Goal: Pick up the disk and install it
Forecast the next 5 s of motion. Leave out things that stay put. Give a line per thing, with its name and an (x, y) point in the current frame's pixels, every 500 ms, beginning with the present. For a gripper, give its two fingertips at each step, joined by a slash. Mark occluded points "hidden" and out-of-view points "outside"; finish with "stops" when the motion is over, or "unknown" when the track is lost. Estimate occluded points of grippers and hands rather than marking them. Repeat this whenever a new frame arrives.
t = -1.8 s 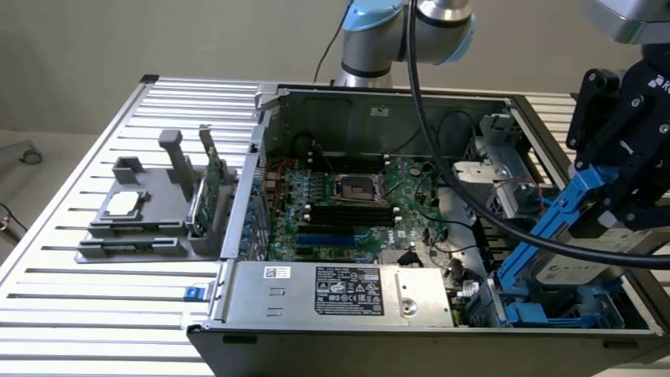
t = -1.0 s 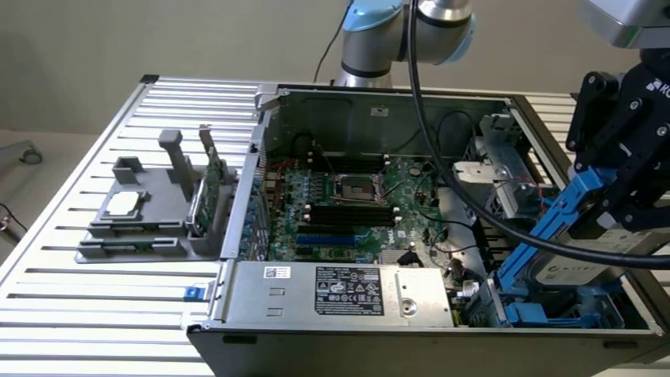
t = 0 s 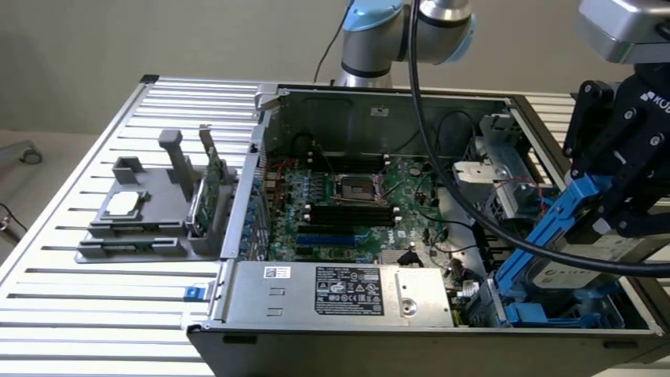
hard disk in blue caddy: (579, 238) (578, 239) (577, 241) (576, 242) (574, 244) (573, 246) (571, 248) (570, 250) (568, 253) (566, 256) (564, 258)
gripper: (564, 217)/(577, 240) (564, 218)/(577, 240) (563, 219)/(577, 242) (561, 221)/(575, 244) (560, 223)/(573, 246) (558, 225)/(571, 247) (556, 227)/(569, 249) (554, 229)/(567, 252) (552, 231)/(565, 254) (550, 234)/(562, 256) (548, 236)/(560, 258)

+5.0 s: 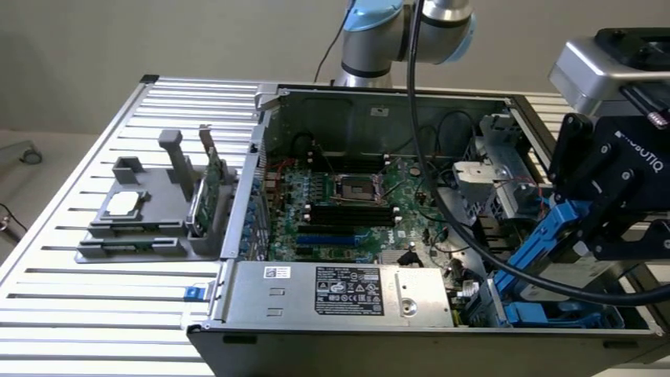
hard disk in blue caddy: (564, 258) (561, 261) (548, 282) (540, 295) stops

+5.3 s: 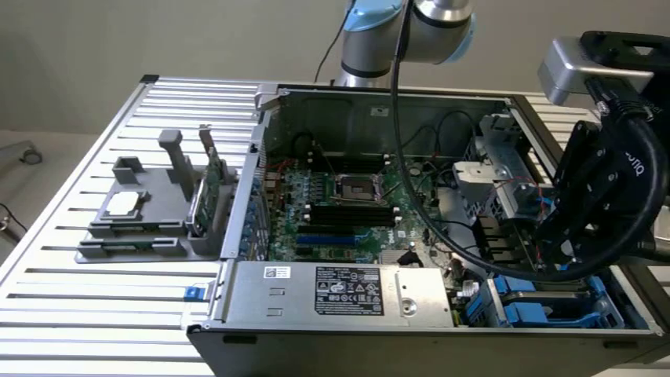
gripper: (547, 239)/(552, 260) (548, 239)/(551, 259) (548, 240)/(549, 259) (548, 240)/(547, 258) (547, 241)/(544, 258) (546, 242)/(541, 258) (545, 242)/(538, 258) (544, 243)/(535, 257) stops

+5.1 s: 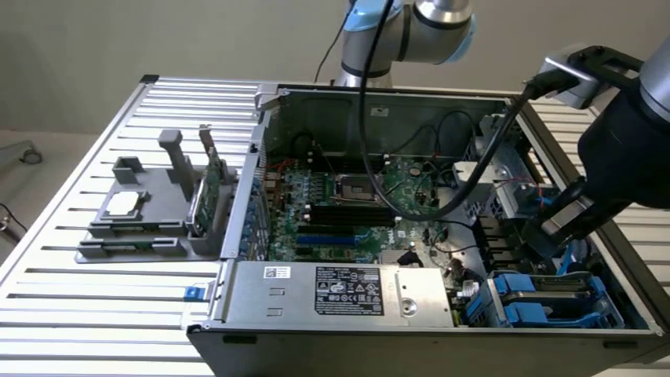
gripper: (544, 246)/(530, 256) (546, 245)/(531, 254) (547, 245)/(531, 253) (551, 242)/(534, 250) (554, 240)/(536, 247) (554, 238)/(537, 245) (557, 237)/(540, 244) (561, 237)/(543, 243) (563, 236)/(545, 242) stops

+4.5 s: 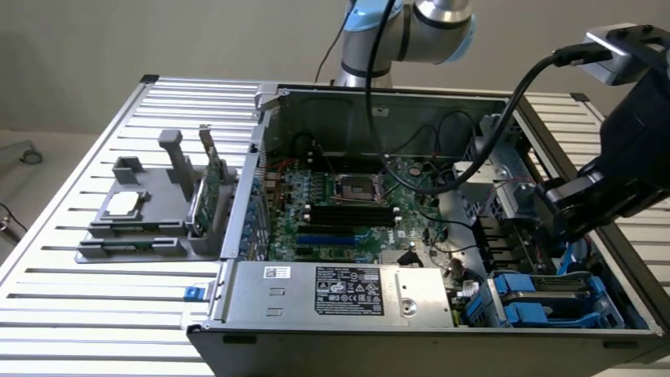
gripper: (565, 235)/(547, 240) (567, 234)/(547, 239) (568, 234)/(548, 237) (569, 234)/(549, 236) (571, 234)/(550, 236) (572, 234)/(550, 235) (574, 234)/(552, 234) (576, 235)/(554, 234) (579, 235)/(557, 234) (585, 235)/(562, 233) (593, 240)/(569, 239)

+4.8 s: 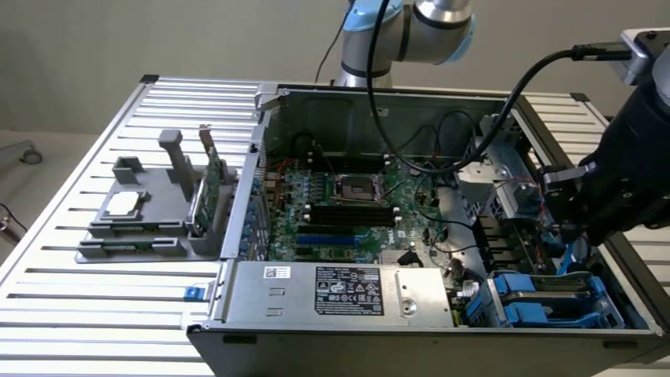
gripper: (590, 237)/(566, 236) (596, 246)/(571, 245) (598, 253)/(574, 252) (597, 253)/(572, 251) (593, 252)/(568, 250) (590, 251)/(566, 250) (587, 251)/(562, 249) (583, 247)/(558, 245) (580, 245)/(556, 243) (578, 246)/(554, 243) (574, 244)/(551, 241)

